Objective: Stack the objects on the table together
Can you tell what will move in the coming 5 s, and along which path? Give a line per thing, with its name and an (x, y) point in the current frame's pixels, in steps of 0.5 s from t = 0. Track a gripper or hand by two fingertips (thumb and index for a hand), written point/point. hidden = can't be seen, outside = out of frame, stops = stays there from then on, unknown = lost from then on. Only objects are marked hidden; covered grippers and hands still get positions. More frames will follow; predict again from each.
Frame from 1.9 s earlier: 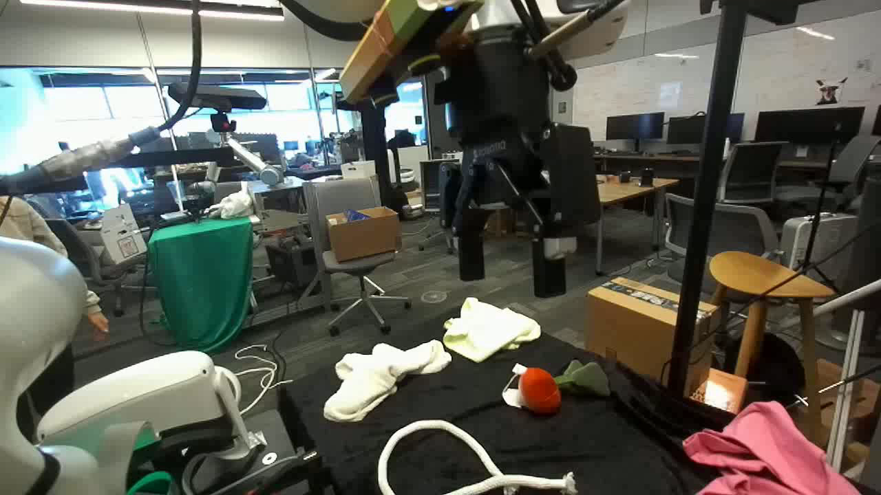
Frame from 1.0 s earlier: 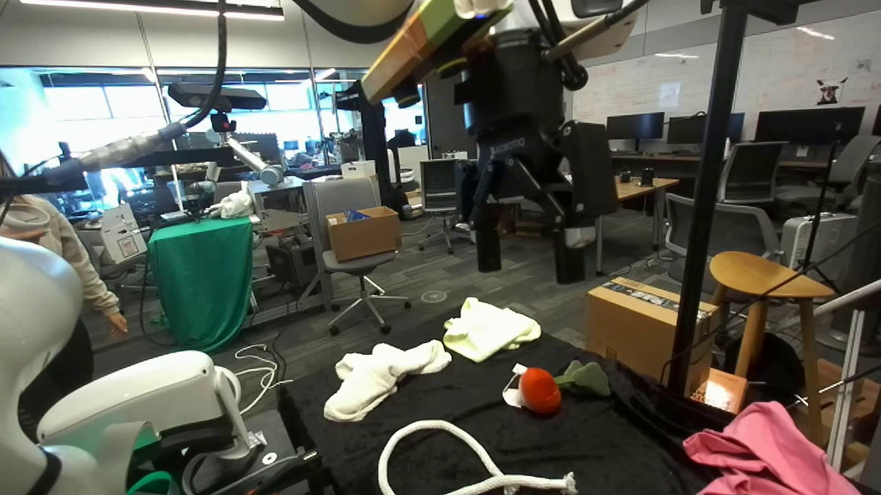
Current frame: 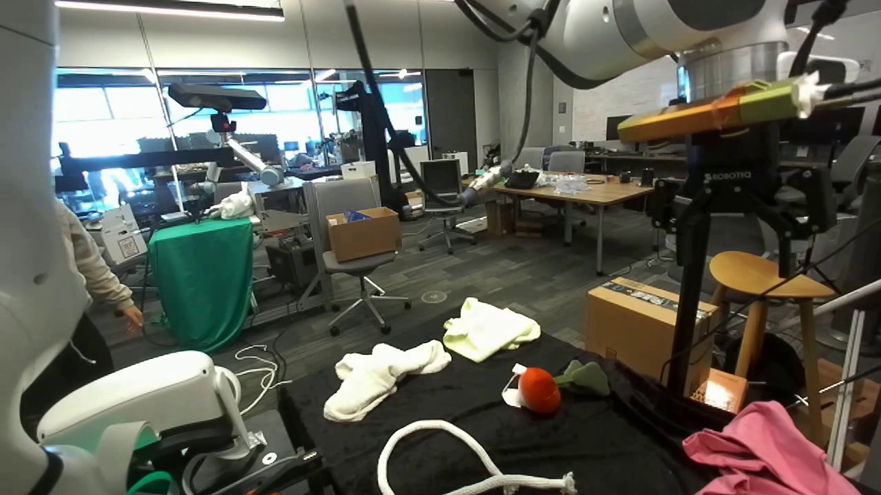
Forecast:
gripper: (791, 275)/(692, 266) (797, 333)/(705, 311) (810, 380)/(715, 349) (817, 422)/(727, 381) (853, 441)/(762, 396) (868, 438)/(779, 396) (839, 447)/(756, 405) (823, 474)/(742, 425) (800, 488)/(726, 436) outside/(710, 457) outside/(712, 444)

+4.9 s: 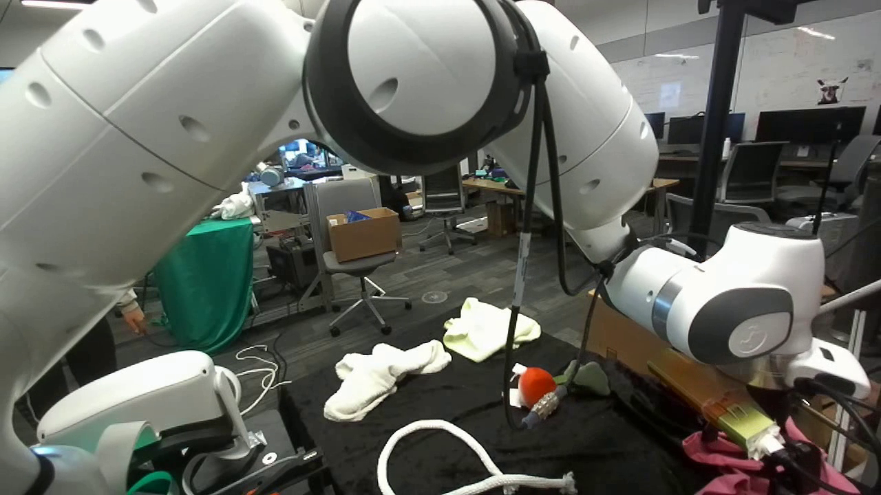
pink cloth: (775, 461) (775, 461) (775, 461) (775, 461) (777, 461) (779, 461) (784, 461) (789, 461) (798, 456) (805, 445) (792, 405)
gripper: outside/(712, 445) outside/(707, 457) outside/(732, 480) outside/(760, 472) outside/(747, 453) outside/(741, 466) outside/(756, 482) (772, 488)/(768, 484) (785, 473)/(781, 470) (812, 440)/(807, 437) (795, 374)/(789, 372)

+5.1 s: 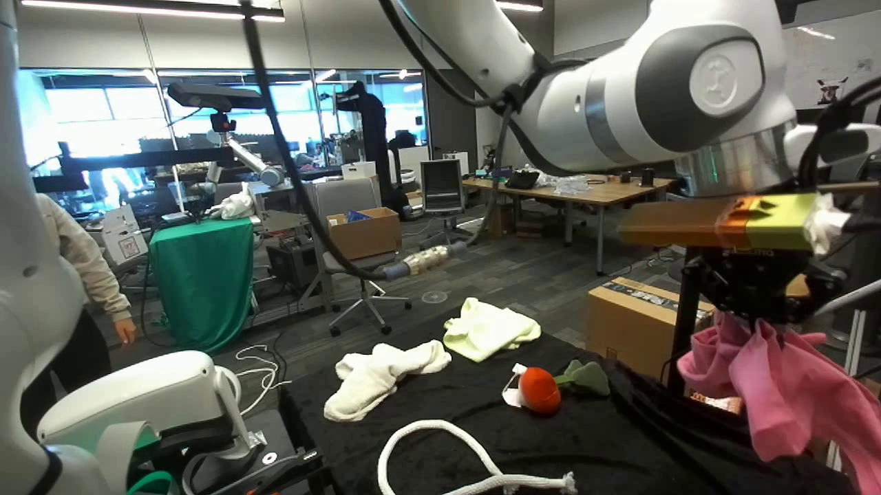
pink cloth: (787, 392) (684, 347) (563, 329) (502, 349) (506, 446) (507, 459) stops
human hand on the left: outside (21, 209)/(36, 213) (51, 228)/(66, 235) (58, 235)/(75, 240) (60, 233)/(87, 237) (85, 229)/(109, 229) (125, 233)/(147, 234) (140, 241)/(162, 240) (136, 253)/(158, 247) (140, 262)/(162, 255) (156, 267)/(177, 262)
human hand on the right: (121, 340)/(129, 344) (122, 338)/(131, 344) (135, 327)/(143, 332) (136, 326)/(145, 330) (134, 327)/(142, 332) (126, 328)/(134, 333) (111, 333)/(118, 338) (105, 333)/(112, 340) (90, 340)/(100, 349) (81, 345)/(93, 355) (78, 347)/(90, 358)
gripper: (776, 350)/(770, 349) (668, 294)/(662, 294) (551, 280)/(547, 281) (492, 305)/(488, 305) (498, 310)/(469, 313) (521, 283)/(462, 292) (501, 256)/(449, 271) (482, 244)/(439, 260) (476, 260)/(436, 271) (473, 277)/(437, 279) (483, 292)/(448, 295)

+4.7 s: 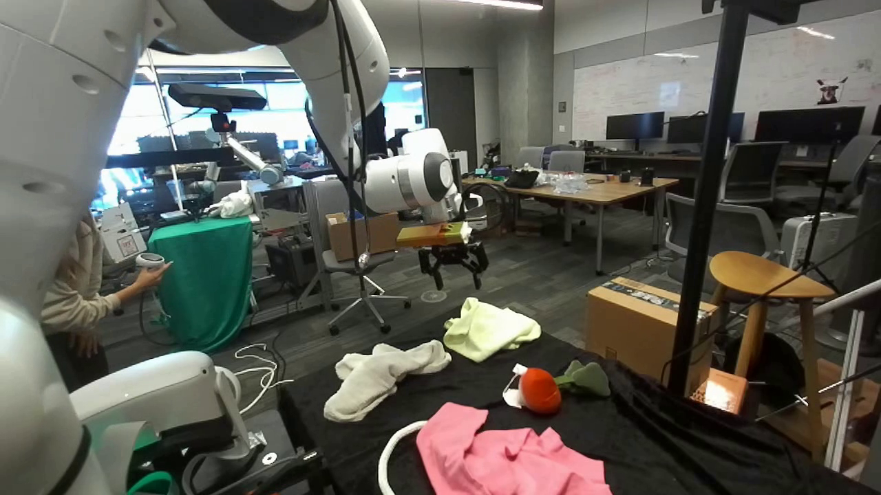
human hand on the left: (150, 268)/(172, 263) (160, 267)/(181, 261) (162, 269)/(183, 265) (164, 272)/(185, 268) (164, 275)/(184, 272) (159, 280)/(179, 276) (156, 287)/(176, 283) (157, 291)/(175, 289) (157, 293)/(174, 291) (155, 283)/(171, 282) (143, 266)/(158, 266)
gripper: (478, 286)/(442, 287) (483, 291)/(449, 297) (478, 293)/(446, 300) (474, 306)/(443, 312) (470, 301)/(440, 304) (473, 309)/(442, 310) (474, 314)/(443, 314) (474, 325)/(444, 324) (475, 332)/(447, 330) (471, 335)/(461, 334) (479, 325)/(477, 325)

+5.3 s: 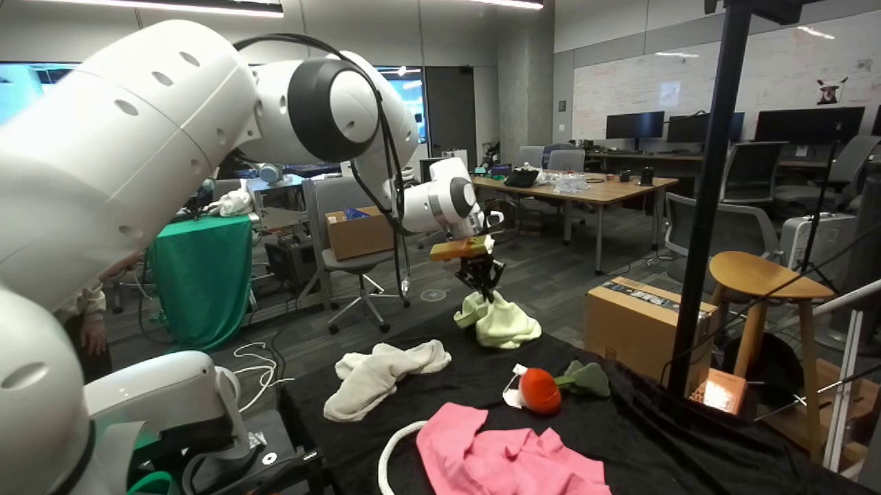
pale yellow-green cloth: (498, 322) (504, 304) (537, 288) (528, 295) (503, 310) (496, 345) (498, 374) (506, 379) (496, 388) (497, 412) (497, 426)
human hand on the left: (129, 254)/(143, 254) (104, 218)/(123, 217) (85, 197)/(102, 192) (82, 205)/(100, 203) (84, 224)/(104, 226) (66, 236)/(83, 242) (32, 223)/(52, 228) (42, 225)/(64, 231) (72, 250)/(90, 256) stops
human hand on the right: (85, 344)/(98, 353) (96, 340)/(107, 350) stops
gripper: (491, 301)/(490, 301) (516, 258)/(514, 258) (534, 212)/(532, 213) (528, 175)/(525, 177) (498, 195)/(495, 196) (491, 254)/(488, 255) (495, 299)/(492, 300) (505, 294)/(501, 294) (488, 303)/(484, 303) (482, 328)/(478, 329) (502, 332)/(470, 335)

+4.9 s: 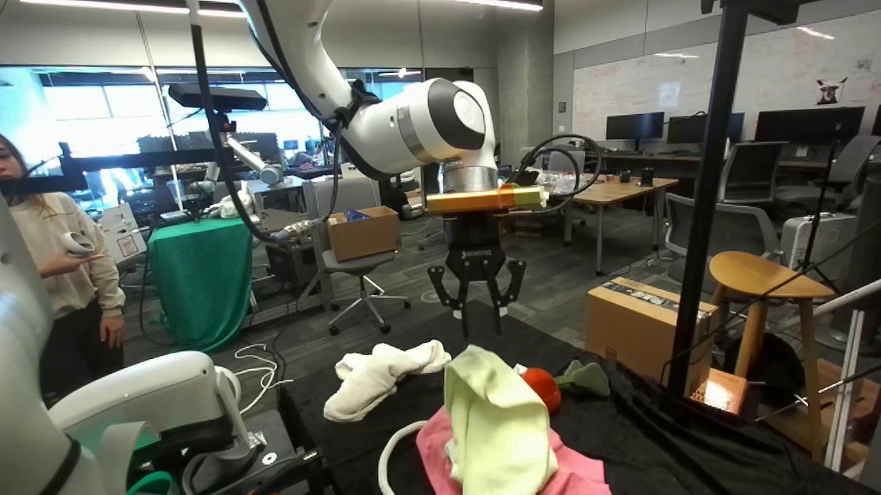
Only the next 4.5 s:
pale yellow-green cloth: (497, 424) (497, 440) stops
human hand on the left: (72, 254)/(91, 260) (96, 260)/(121, 259) (118, 274)/(143, 271) (122, 290)/(148, 287) (121, 302)/(148, 301) (120, 314)/(146, 314) (118, 320)/(143, 322) (113, 322)/(134, 326) (108, 309)/(127, 312) (102, 296)/(120, 297)
gripper: (499, 333)/(471, 336) (526, 307)/(468, 314) (540, 293)/(490, 298) (541, 310)/(498, 309) (540, 340)/(502, 335) (545, 365)/(508, 357) (553, 374)/(517, 365) (560, 386)/(526, 376) (552, 389)/(537, 384) (549, 382)/(545, 380)

